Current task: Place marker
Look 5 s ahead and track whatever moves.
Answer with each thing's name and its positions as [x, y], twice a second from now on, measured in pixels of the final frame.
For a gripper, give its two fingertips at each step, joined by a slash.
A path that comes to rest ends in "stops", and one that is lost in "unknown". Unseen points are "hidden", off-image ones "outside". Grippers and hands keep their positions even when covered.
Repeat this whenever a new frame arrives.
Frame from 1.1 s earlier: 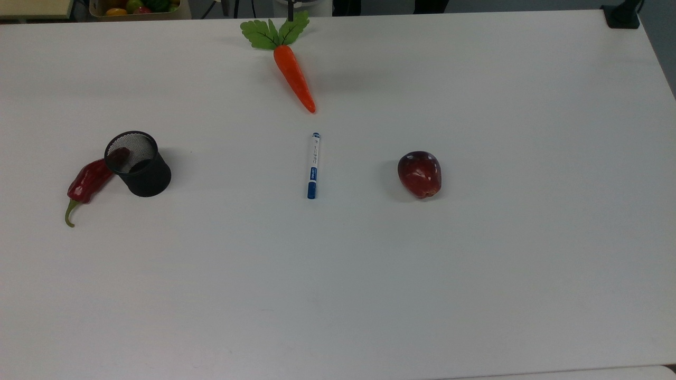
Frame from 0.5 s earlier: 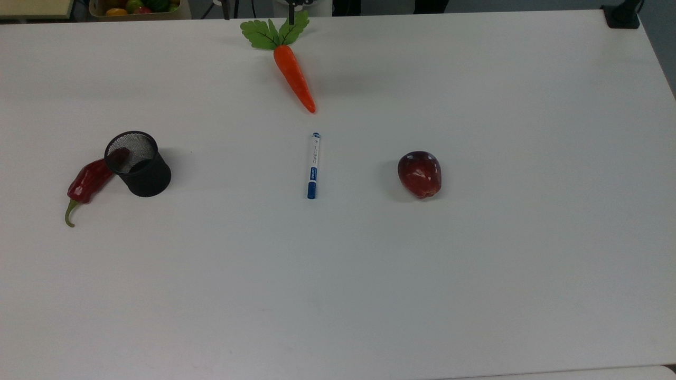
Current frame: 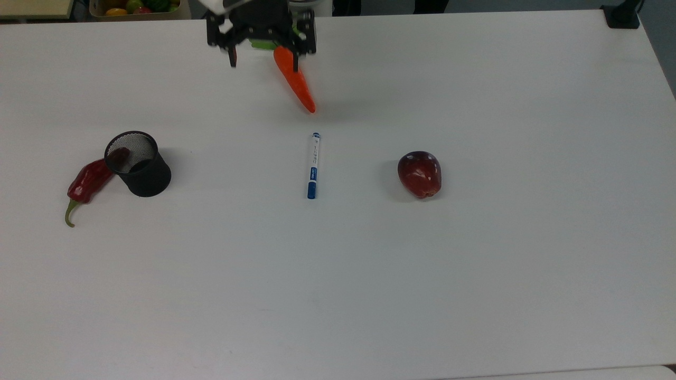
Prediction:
blue and white marker: [314, 166] [314, 166] [314, 166] [314, 166] [314, 166] [318, 167] [318, 151] [299, 106] [195, 110] [102, 131] [94, 156]
gripper: [236, 64]/[292, 68] [263, 129]/[312, 138] [278, 158]/[323, 166] [285, 173]/[321, 179] [305, 184]/[324, 187] [314, 186]/[322, 187] [313, 172]/[321, 173] [295, 125]/[304, 127] [179, 128]/[188, 130] [74, 146]/[84, 150] [77, 171]/[86, 174]

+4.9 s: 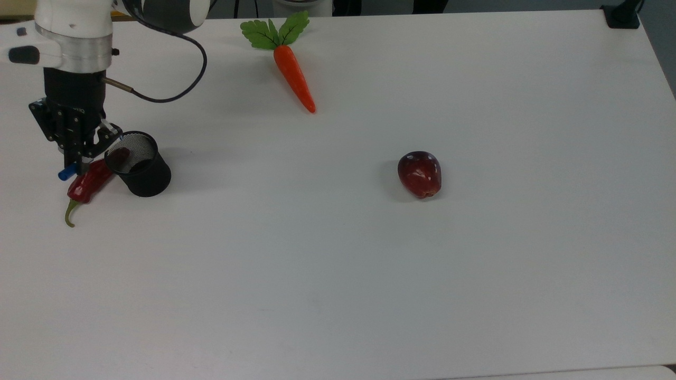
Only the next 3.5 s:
blue and white marker: [91, 155] [113, 160] [138, 161] stops
gripper: [73, 169]/[82, 173] [95, 174]/[104, 177] [91, 172]/[110, 179] [84, 164]/[134, 182] [152, 169]/[206, 182] [227, 121]/[283, 128] [232, 38]/[290, 39] [223, 10]/[282, 11]

